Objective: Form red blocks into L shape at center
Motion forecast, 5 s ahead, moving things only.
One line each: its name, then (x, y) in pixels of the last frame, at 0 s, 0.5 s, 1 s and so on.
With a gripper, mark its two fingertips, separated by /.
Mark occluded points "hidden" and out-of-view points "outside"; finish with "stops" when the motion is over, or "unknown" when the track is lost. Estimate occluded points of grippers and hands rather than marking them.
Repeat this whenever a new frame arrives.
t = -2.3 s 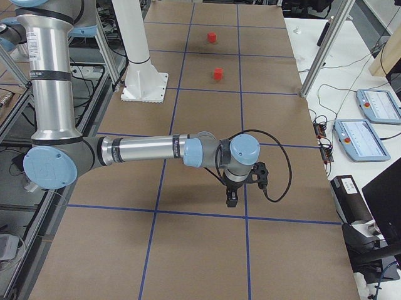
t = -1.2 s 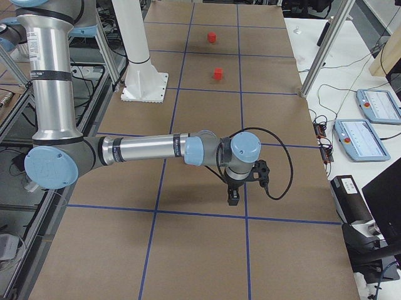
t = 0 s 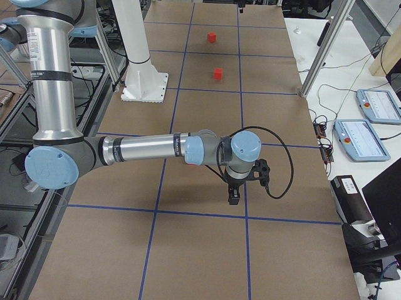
red block: (218, 74) (218, 74) (218, 74) (218, 74) (218, 74) (218, 74) (218, 74) (223, 76) (229, 80) (235, 83) (235, 85)
robot's left gripper: (242, 9)/(240, 14) (231, 39)/(231, 44) (219, 57)/(219, 64) (220, 64)/(219, 72) (220, 65)/(219, 73) (218, 69)/(216, 77) (218, 72)/(217, 79) (222, 70)/(221, 75) (230, 76)/(230, 81) (235, 82)/(235, 87) (235, 85)/(236, 90)

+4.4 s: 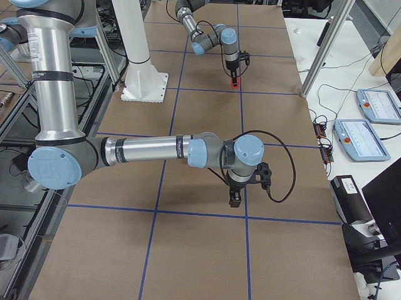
robot's left gripper: (234, 81)/(235, 86) (236, 85)/(236, 90) (234, 85)/(234, 92) (236, 81)/(237, 89) (238, 66)/(239, 73) (239, 47)/(241, 53) (238, 41)/(239, 48) stops
robot's right gripper: (231, 180)/(232, 202) (231, 180)/(233, 202) (231, 180)/(233, 202) (235, 176)/(238, 197) (241, 161)/(247, 180) (238, 138)/(240, 156) (227, 139)/(226, 156) (209, 142)/(208, 158) (201, 147)/(201, 161) (198, 149)/(198, 164) (195, 151)/(195, 166)

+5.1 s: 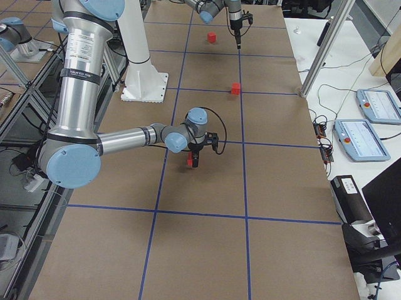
red block: (193, 158) (193, 158) (193, 158) (200, 146) (211, 125) (215, 107) (217, 89) (220, 85) (222, 85) (224, 85) (226, 87)
robot's right gripper: (195, 152)/(195, 166) (194, 152)/(194, 166) (192, 152)/(192, 162) (196, 147)/(196, 156) (210, 125)/(211, 134) (214, 98)/(214, 104) (215, 84)/(216, 90) (220, 81)/(220, 87) (221, 82)/(221, 88) (223, 83)/(222, 88) (225, 84)/(225, 89)

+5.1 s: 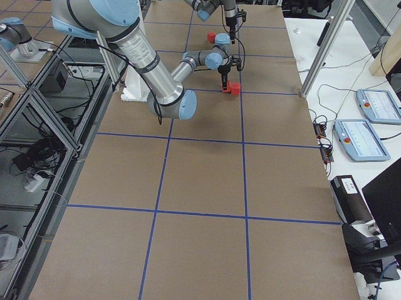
robot's left gripper: (233, 37)/(232, 44) (233, 37)/(232, 44) (233, 37)/(232, 44) (233, 37)/(232, 44) (233, 37)/(232, 44) (234, 37)/(233, 43) (228, 31)/(228, 38) (217, 24)/(216, 30) (215, 25)/(218, 30) (215, 27)/(218, 33) (212, 30)/(215, 36)
robot's right gripper: (225, 84)/(225, 90) (226, 85)/(226, 90) (226, 85)/(226, 90) (226, 84)/(227, 90) (226, 82)/(227, 90) (228, 80)/(228, 88) (231, 75)/(231, 85) (231, 77)/(231, 88) stops

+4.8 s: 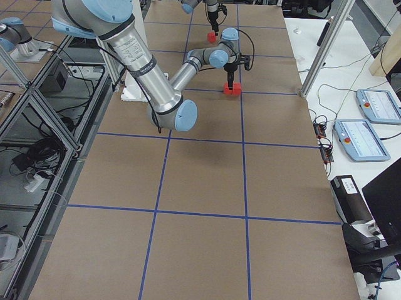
robot's left gripper: (213, 30)/(215, 35) (211, 30)/(214, 36) (210, 31)/(212, 37) (208, 33)/(211, 39) (208, 34)/(211, 40) (209, 34)/(211, 40) (213, 35)/(215, 38) (226, 38)/(230, 41) (234, 53)/(240, 56) (234, 65)/(241, 67) (233, 70)/(240, 72)
robot's right gripper: (231, 79)/(231, 89) (231, 79)/(230, 90) (231, 81)/(230, 91) (231, 82)/(230, 92) (231, 81)/(230, 92) (231, 81)/(230, 92) (231, 82)/(230, 92) (231, 83)/(231, 93) (232, 90)/(232, 101) (224, 97)/(224, 109) (221, 97)/(221, 109)

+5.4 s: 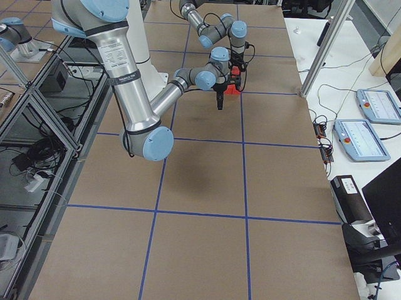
red block: (236, 71) (238, 74) (240, 76) (239, 78) (238, 79) (238, 80) stops
robot's left gripper: (231, 73)/(239, 75) (233, 75)/(241, 76) (235, 78)/(243, 79) (235, 80)/(242, 80) (234, 80)/(242, 81) (232, 81)/(240, 82) (232, 82)/(240, 83) (231, 82)/(239, 83) (230, 82)/(239, 84) (228, 81)/(241, 83) (231, 79)/(244, 80)

